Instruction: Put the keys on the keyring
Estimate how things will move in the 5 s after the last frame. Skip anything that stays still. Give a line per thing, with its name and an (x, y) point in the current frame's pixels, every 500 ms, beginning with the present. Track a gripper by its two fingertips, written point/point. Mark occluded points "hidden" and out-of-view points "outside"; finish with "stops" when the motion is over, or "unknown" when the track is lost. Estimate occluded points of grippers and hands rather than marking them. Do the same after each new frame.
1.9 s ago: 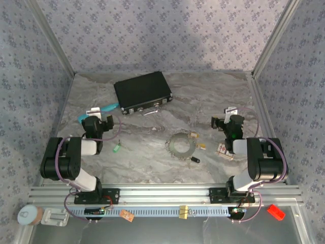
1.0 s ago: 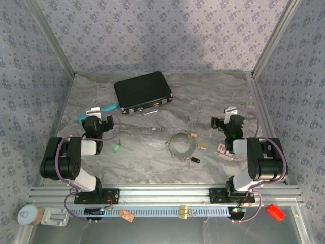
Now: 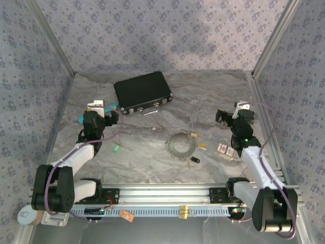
large metal keyring with tagged keys: (182, 146) (182, 146) (182, 146) (182, 146) (182, 146) (182, 146) (182, 146) (182, 145) (181, 143) (180, 141) (177, 142)
robot's left gripper: (95, 109)/(114, 109) (122, 116)/(138, 117) (127, 128)/(143, 127) (128, 129)/(143, 128) (128, 128)/(144, 127) (127, 127)/(143, 125) (127, 127)/(142, 125) (125, 126)/(141, 124) (124, 126)/(140, 124) (123, 125)/(138, 123) (127, 117)/(137, 121)
robot's right gripper: (221, 111)/(239, 114) (209, 129)/(222, 134) (189, 148)/(197, 148) (185, 154)/(190, 153) (185, 155)/(188, 155) (184, 155)/(187, 155) (185, 155)/(187, 155) (185, 155)/(186, 155) (185, 156)/(186, 156) (184, 151)/(185, 151) (177, 134)/(177, 134)

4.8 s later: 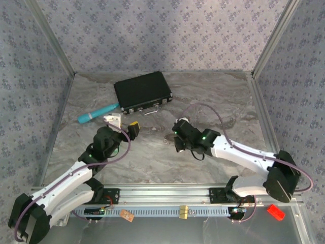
large metal keyring with tagged keys: (179, 140) (174, 144) (169, 149) (164, 153) (161, 154) (161, 151) (159, 148) (154, 145) (151, 146) (150, 153) (151, 156)
robot's left gripper: (123, 120)/(136, 122) (136, 117)/(142, 121) (154, 132)/(156, 137) (160, 140)/(160, 145) (160, 144)/(161, 147) (160, 146)/(160, 146) (155, 135)/(155, 135) (153, 129)/(153, 129) (153, 134)/(153, 134) (154, 142)/(154, 142) (153, 145)/(153, 145)
robot's right gripper: (180, 140)/(180, 140) (174, 133)/(174, 133) (168, 140)/(168, 140) (164, 143)/(164, 142) (161, 144)/(161, 144) (160, 145)/(160, 145) (166, 143)/(168, 135) (153, 156)/(155, 150) (156, 145)/(158, 141) (156, 147)/(159, 141) (155, 148)/(157, 143)

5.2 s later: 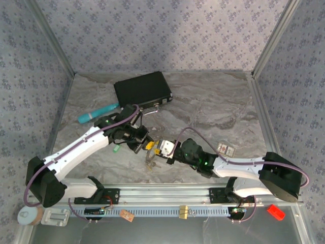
robot's left gripper: (153, 146)/(153, 146) (153, 146)/(153, 146) (153, 146)/(153, 146) (138, 133)/(144, 125) (138, 133)/(143, 139) (153, 146)/(154, 151) (155, 147)/(155, 150) (155, 149)/(155, 149) (155, 149)/(155, 149) (154, 149)/(154, 149) (153, 151)/(153, 151)
robot's right gripper: (155, 149)/(156, 144) (154, 149)/(155, 144) (153, 146)/(153, 146) (155, 145)/(155, 145) (159, 143)/(159, 143) (158, 148)/(158, 147) (158, 149)/(158, 149) (160, 150)/(162, 143) (160, 152)/(161, 147) (164, 144)/(166, 139) (161, 140)/(166, 139)

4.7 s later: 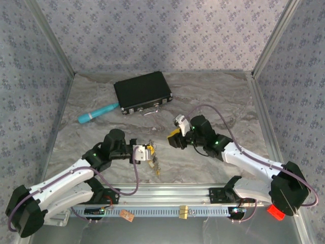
large metal keyring with tagged keys: (154, 157) (154, 158) (154, 160) (154, 160) (154, 158) (153, 150) (151, 142) (148, 144) (146, 147) stops
robot's left gripper: (153, 150)/(153, 150) (153, 151)/(153, 151) (153, 151)/(153, 151) (152, 151)/(152, 151) (152, 151)/(152, 151) (152, 137)/(152, 137) (148, 132)/(148, 132) (144, 139)/(144, 139) (145, 142)/(145, 142) (147, 143)/(147, 143) (148, 143)/(148, 143)
robot's right gripper: (167, 138)/(171, 135) (157, 140)/(162, 141) (151, 146)/(155, 148) (150, 145)/(153, 146) (155, 142)/(160, 143) (164, 142)/(169, 139) (155, 161)/(158, 157) (162, 154)/(166, 149) (156, 146)/(158, 146) (149, 147)/(152, 148) (148, 147)/(150, 149)

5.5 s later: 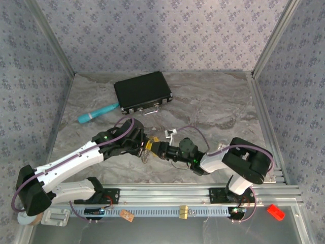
large metal keyring with tagged keys: (147, 149) (147, 149) (147, 147) (147, 148) (147, 149) (146, 149) (147, 149) (151, 148) (158, 149) (158, 152) (159, 152)
robot's left gripper: (148, 142)/(148, 142) (148, 142)/(148, 142) (146, 144)/(149, 138) (127, 132)/(139, 124) (135, 134)/(140, 142) (143, 142)/(143, 147) (145, 143)/(144, 147) (142, 143)/(142, 150) (143, 138)/(144, 143) (150, 144)/(150, 148) (152, 147)/(151, 152)
robot's right gripper: (148, 146)/(149, 147) (147, 146)/(148, 146) (148, 145)/(148, 146) (149, 145)/(149, 145) (150, 144)/(150, 144) (149, 144)/(149, 144) (150, 144)/(150, 144) (155, 140)/(155, 140) (160, 144)/(160, 144) stops

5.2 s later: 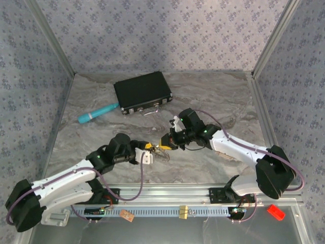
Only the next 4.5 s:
robot's left gripper: (151, 146)/(151, 151) (152, 144)/(152, 152) (154, 146)/(154, 150) (154, 146)/(154, 146) (156, 142)/(156, 142) (157, 142)/(157, 142) (156, 142)/(156, 143) (140, 126)/(147, 137) (152, 141)/(153, 150) (155, 145)/(155, 152)
robot's right gripper: (159, 146)/(160, 146) (159, 146)/(159, 146) (157, 146)/(157, 146) (163, 144)/(166, 145) (161, 148)/(165, 149) (158, 142)/(162, 143) (160, 142)/(160, 142) (166, 140)/(166, 140) (166, 144)/(166, 144) (165, 146)/(165, 146)

